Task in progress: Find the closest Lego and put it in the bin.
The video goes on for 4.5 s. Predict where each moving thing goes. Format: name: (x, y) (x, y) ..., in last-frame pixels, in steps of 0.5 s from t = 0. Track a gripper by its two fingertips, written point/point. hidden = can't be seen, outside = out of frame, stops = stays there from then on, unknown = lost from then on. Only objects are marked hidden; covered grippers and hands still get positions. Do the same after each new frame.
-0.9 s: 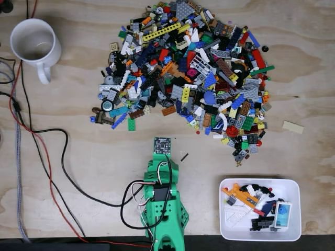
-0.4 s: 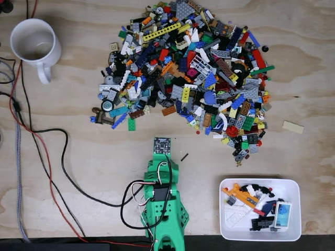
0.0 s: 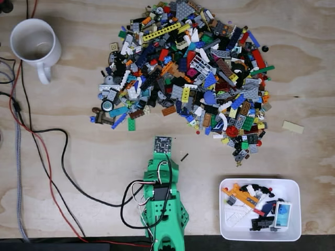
green Lego plate: (131, 124) (131, 124) hidden hidden hidden hidden hidden hidden hidden (242, 196)
gripper: (162, 161)/(162, 162) (146, 151)/(146, 157) (133, 135)/(133, 142) (136, 128)/(136, 133) (137, 130)/(137, 135) (198, 133)/(195, 137) (242, 176)/(237, 178) (248, 200)/(240, 202) (217, 165)/(217, 165) (170, 163)/(170, 163)

